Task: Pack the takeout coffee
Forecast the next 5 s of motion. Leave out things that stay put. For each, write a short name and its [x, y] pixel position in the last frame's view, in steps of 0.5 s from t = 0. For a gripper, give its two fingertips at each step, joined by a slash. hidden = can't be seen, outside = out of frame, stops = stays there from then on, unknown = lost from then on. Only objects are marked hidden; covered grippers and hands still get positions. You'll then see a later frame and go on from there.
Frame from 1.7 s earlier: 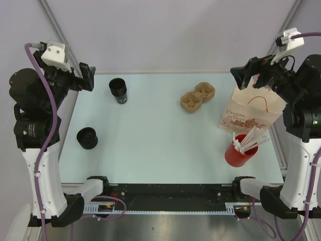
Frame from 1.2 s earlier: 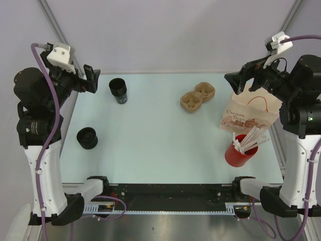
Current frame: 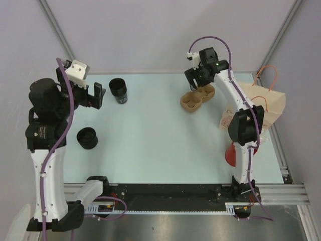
brown pulp cup carrier: [198, 96] [198, 96] [198, 96] [198, 96] [198, 96] [198, 96] [199, 91] [201, 87] [200, 86] [199, 86] [195, 87]
brown pulp cup carrier: [198, 97] [198, 97] [198, 97] [198, 97] [198, 97] [198, 97] [199, 93] [201, 88] [200, 88] [199, 88] [196, 89]
robot's left gripper: [83, 79]/[105, 89] [86, 83]/[107, 92] [88, 85]/[108, 94] stops
robot's right gripper: [192, 89]/[205, 83] [194, 96]/[204, 89] [195, 97]/[203, 91] [196, 97]/[204, 92] [195, 98]/[201, 93] [196, 97]/[200, 94] [199, 90]/[204, 87] [201, 85]/[207, 83] [200, 85]/[205, 84] stops

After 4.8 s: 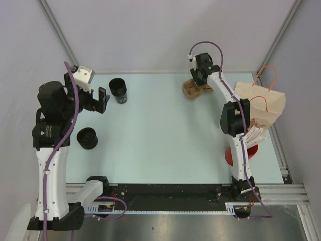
brown pulp cup carrier: [198, 86] [193, 88] [198, 84] [189, 87] [185, 89] [186, 90] [186, 90] [186, 89] [192, 78] [219, 50] [249, 56]
robot's left gripper: [89, 86]/[109, 95] [89, 86]/[109, 95] [89, 86]/[109, 95] [89, 86]/[109, 95] [89, 86]/[109, 95] [89, 87]/[110, 95] [89, 87]/[110, 95] [89, 87]/[110, 95] [99, 79]/[118, 91] [151, 76]/[164, 93] [202, 72]/[212, 86]
robot's right gripper: [199, 85]/[204, 82] [195, 85]/[200, 83] [199, 83]/[205, 81] [184, 87]/[189, 85] [185, 88]/[191, 85] [183, 91]/[193, 86] [183, 94]/[193, 89] [185, 93]/[190, 90] [187, 85]/[192, 82] [234, 45]/[244, 43] [285, 61]/[297, 62]

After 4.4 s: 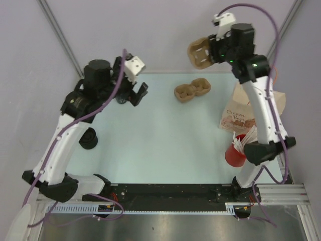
brown pulp cup carrier: [212, 49] [242, 54] [271, 60] [299, 64] [298, 65] [295, 66] [290, 66] [282, 65] [275, 66] [271, 66] [266, 67]
paper bag with orange handles: [252, 109] [252, 109] [252, 109] [252, 109] [252, 109] [252, 109] [251, 109] [209, 101] [191, 117] [184, 120] [178, 119]
robot's left gripper: [132, 75]/[147, 91] [194, 69]/[205, 84] [223, 81]/[234, 94] [241, 89]/[247, 107] [248, 91]/[253, 109] [256, 93]/[258, 101] [248, 92]/[248, 92] [226, 69]/[226, 69] [205, 92]/[205, 92] [192, 90]/[192, 90] [186, 102]/[186, 102]
robot's right gripper: [211, 52]/[219, 49] [273, 56]/[285, 56] [300, 67]/[313, 69] [309, 69]/outside [308, 69]/[320, 72] [305, 70]/[317, 72] [299, 69]/[311, 71] [290, 67]/[301, 68] [280, 66]/[290, 67] [274, 66]/[285, 67] [268, 68]/[278, 68]

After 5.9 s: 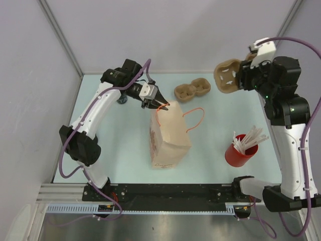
brown pulp cup carrier: [239, 72] [196, 86] [172, 98] [161, 104] [155, 112] [153, 116] [153, 120] [153, 122] [153, 125] [152, 129] [152, 129]
paper bag with orange handles: [168, 135] [161, 134] [160, 135] [155, 136] [155, 136] [155, 136] [155, 136] [155, 136] stops
robot's left gripper: [170, 106]/[168, 109] [159, 90]/[154, 111] [144, 83]/[145, 105] [127, 67]/[136, 87] [123, 81]/[131, 97] [124, 93]/[131, 108] [128, 100]/[132, 110] [131, 106]/[132, 107] [130, 109]/[130, 109] [127, 108]/[127, 108] [125, 106]/[125, 106]
robot's right gripper: [238, 73]/[248, 70] [192, 88]/[198, 80] [173, 101]/[176, 91] [162, 108]/[164, 99] [156, 117]/[157, 107] [155, 120]/[156, 110] [155, 123]/[156, 114] [155, 125]/[156, 115] [154, 129]/[155, 120] [154, 132]/[154, 123] [153, 132]/[153, 125]

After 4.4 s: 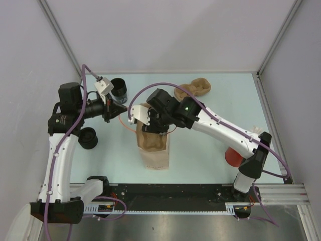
brown pulp cup carrier: [152, 129] [152, 129] [150, 132] [151, 133] [152, 134] [152, 135] [152, 136] [153, 138] [155, 140] stops
robot's right gripper: [154, 131]/[154, 123] [153, 133]/[154, 125] [152, 133]/[152, 125] [153, 134]/[153, 126] [155, 135]/[156, 128] [155, 137]/[156, 130] [155, 139]/[156, 132] [155, 141]/[157, 132] [151, 140]/[154, 123] [152, 117]/[156, 96] [179, 125]/[180, 99]

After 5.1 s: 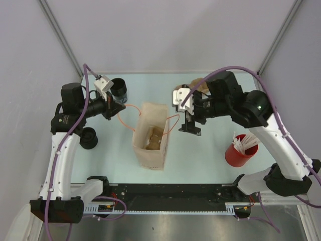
brown pulp cup carrier: [155, 141] [154, 140] [156, 137] [163, 132] [168, 127] [170, 129] stops
paper bag with orange handles: [151, 136] [151, 135] [153, 132] [161, 126] [167, 120] [169, 122] stops
robot's left gripper: [125, 106]/[125, 106] [126, 107]/[126, 107] [130, 93]/[130, 93] [146, 73]/[146, 73] [153, 88]/[153, 88] [152, 80]/[154, 82] [146, 72]/[157, 85] [126, 66]/[140, 78] [125, 72]/[139, 83] [126, 73]/[140, 85] [127, 75]/[140, 87]
robot's right gripper: [179, 128]/[179, 104] [174, 118]/[174, 114] [173, 110]/[173, 110] [181, 96]/[181, 96] [183, 112]/[183, 112] [184, 106]/[184, 104] [182, 112]/[188, 92] [172, 110]/[179, 92] [172, 113]/[179, 96] [172, 114]/[179, 97] [174, 101]/[184, 85]

